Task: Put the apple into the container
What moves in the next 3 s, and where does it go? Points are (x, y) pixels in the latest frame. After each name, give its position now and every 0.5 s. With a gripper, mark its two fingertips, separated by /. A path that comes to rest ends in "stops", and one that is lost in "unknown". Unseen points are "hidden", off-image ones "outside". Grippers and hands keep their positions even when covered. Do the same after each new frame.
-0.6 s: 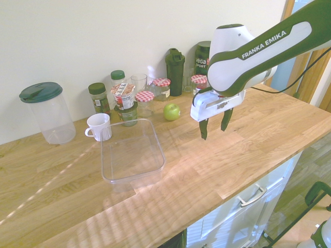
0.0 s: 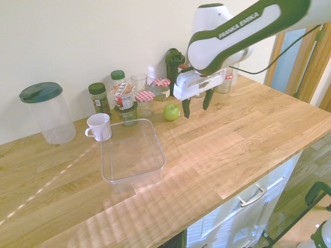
green apple: (172, 112) (172, 112) (164, 109) (153, 104) (142, 100) (135, 125) (133, 146)
robot gripper: (187, 118)/(205, 110) (170, 115)/(185, 106) (156, 112)/(172, 103) (145, 109)/(161, 100) (134, 106)/(150, 97) (128, 132)/(143, 121) (126, 153)/(141, 142)

